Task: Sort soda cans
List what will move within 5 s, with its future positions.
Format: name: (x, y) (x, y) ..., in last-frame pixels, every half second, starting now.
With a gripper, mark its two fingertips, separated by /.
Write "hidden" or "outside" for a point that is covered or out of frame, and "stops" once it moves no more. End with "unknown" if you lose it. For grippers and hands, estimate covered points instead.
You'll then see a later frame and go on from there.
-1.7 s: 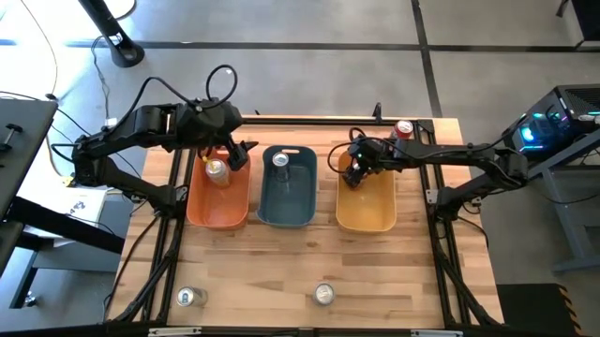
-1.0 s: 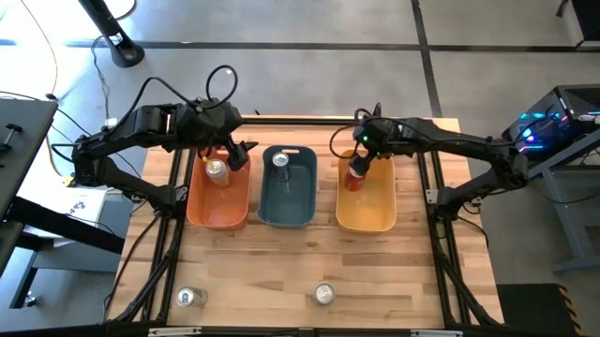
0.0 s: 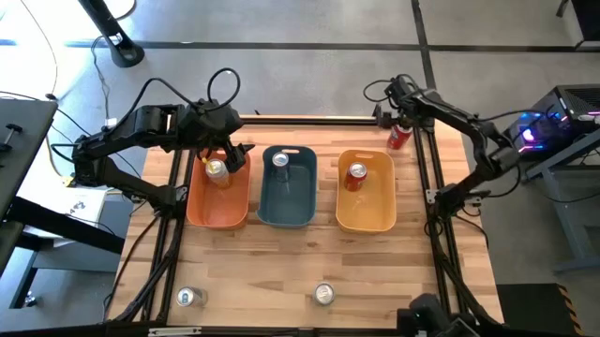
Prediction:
red soda can: (400, 135) (400, 137) (396, 121) (386, 162) (379, 177) (379, 180) stops
robot's left gripper: (244, 125)/(254, 145) (244, 125)/(254, 145) (244, 125)/(254, 145) (248, 122)/(259, 142) (248, 122)/(259, 142) (248, 122)/(259, 142) (245, 127)/(254, 148) (243, 151)/(248, 170) (217, 202)/(227, 220) (194, 256)/(205, 276) (173, 286)/(182, 306)
robot's right gripper: (391, 125)/(412, 126) (391, 133)/(408, 134) (390, 118)/(406, 114) (387, 165)/(401, 158) (370, 181)/(383, 171) (371, 183)/(384, 174) (370, 180)/(385, 166) (357, 166)/(370, 147) (341, 182)/(351, 161) (330, 207)/(337, 187) (325, 222)/(335, 207)

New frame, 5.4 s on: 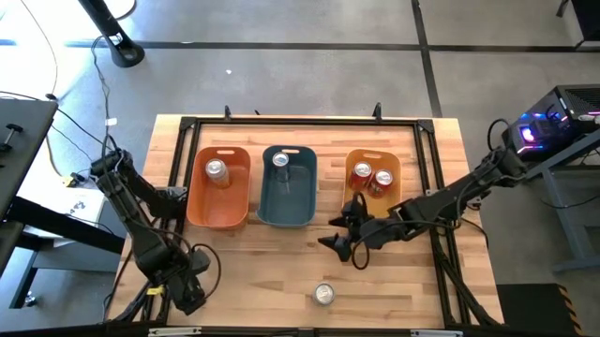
robot's left gripper: (175, 283)/(187, 301) (176, 289)/(192, 305) (176, 290)/(192, 306) (178, 294)/(188, 305) (211, 272)/(221, 280) (259, 204)/(269, 211) (267, 181)/(276, 189) (266, 165)/(268, 178) (268, 168)/(270, 182) (268, 170)/(272, 186) (275, 158)/(279, 174)
robot's right gripper: (318, 240)/(328, 224) (319, 245)/(327, 226) (319, 244)/(328, 226) (320, 244)/(329, 225) (336, 234)/(341, 215) (353, 234)/(356, 214) (348, 222)/(356, 203) (336, 202)/(349, 191) (333, 196)/(347, 185) stops

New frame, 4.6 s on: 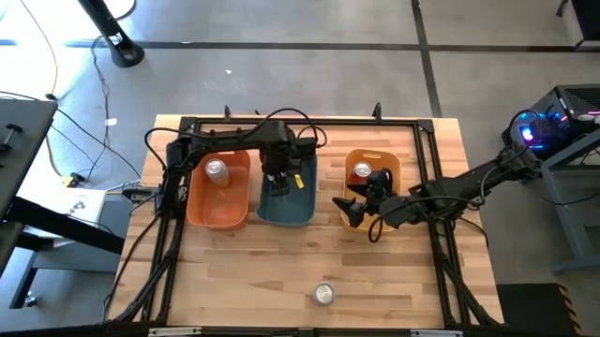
robot's left gripper: (268, 171)/(272, 187) (274, 154)/(279, 170) (281, 173)/(286, 191) (268, 197)/(275, 213) (263, 203)/(265, 223) (263, 204)/(265, 224) (263, 201)/(266, 220) (264, 199)/(267, 218) (267, 218)/(267, 238) (272, 243)/(269, 260) (271, 233)/(264, 252)
robot's right gripper: (333, 199)/(346, 187) (333, 202)/(346, 188) (328, 256)/(331, 238) (329, 284)/(332, 265) (312, 294)/(324, 271) (319, 294)/(332, 271) (335, 300)/(348, 279) (330, 296)/(343, 275) (334, 284)/(343, 268) (316, 273)/(325, 257) (280, 248)/(290, 232)

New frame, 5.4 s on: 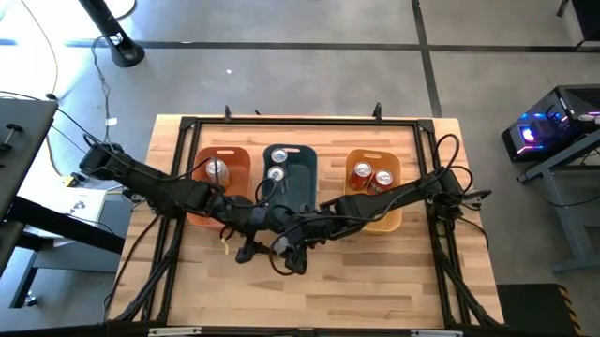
white and orange can: (282, 244) (282, 246) (280, 240) (277, 235) (275, 232) (269, 229) (266, 226) (262, 220) (252, 210) (240, 198) (237, 187)
robot's left gripper: (281, 236)/(276, 254) (278, 241)/(273, 258) (279, 226)/(277, 244) (281, 221)/(276, 243) (281, 217)/(275, 244) (284, 219)/(277, 247) (282, 216)/(275, 241) (279, 219)/(275, 238) (269, 218)/(266, 237) (248, 199)/(250, 214) (245, 187)/(250, 201)
robot's right gripper: (280, 251)/(285, 233) (280, 250)/(284, 232) (278, 245)/(283, 226) (277, 240)/(282, 220) (275, 237)/(279, 218) (271, 231)/(276, 212) (269, 233)/(274, 213) (270, 233)/(275, 214) (275, 207)/(287, 181) (272, 209)/(284, 183) (245, 186)/(259, 171)

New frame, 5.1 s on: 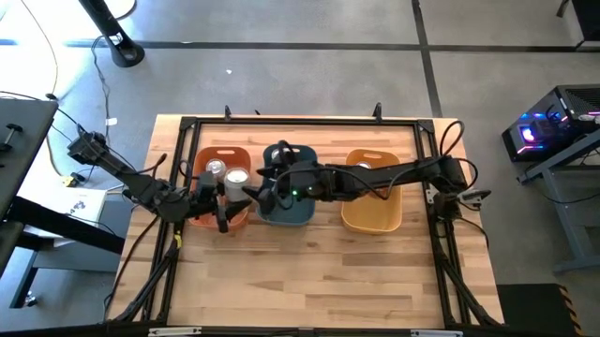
white and orange can: (237, 185) (252, 186) (255, 182) (264, 177) (250, 185) (236, 194) (230, 190) (237, 198) stops
robot's left gripper: (246, 186)/(251, 200) (260, 185)/(266, 200) (260, 181)/(266, 195) (254, 183)/(260, 205) (236, 162)/(241, 188) (216, 151)/(216, 173) (215, 149)/(214, 170) stops
robot's right gripper: (243, 186)/(258, 171) (241, 186)/(255, 171) (244, 181)/(255, 170) (260, 170)/(272, 157) (251, 193)/(262, 178) (227, 192)/(238, 179) (220, 189)/(231, 178) (229, 201)/(239, 189) (228, 198)/(239, 186) (227, 201)/(241, 186) (220, 192)/(234, 175)

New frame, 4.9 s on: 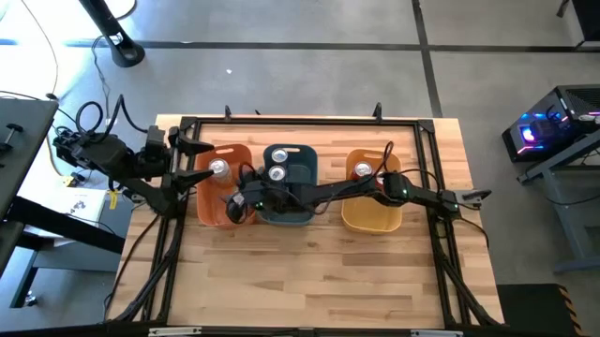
robot's left gripper: (215, 148)/(214, 172) (205, 146)/(202, 172) (223, 176)/(219, 193) (230, 192)/(229, 193) stops
robot's right gripper: (221, 195)/(236, 179) (230, 191)/(241, 171) (275, 233)/(275, 232) (317, 221)/(317, 220) (324, 242)/(324, 242) (325, 199)/(325, 199) (364, 185)/(364, 185) (370, 197)/(370, 197) (368, 198)/(368, 198) (372, 194)/(372, 194) (379, 185)/(379, 185)

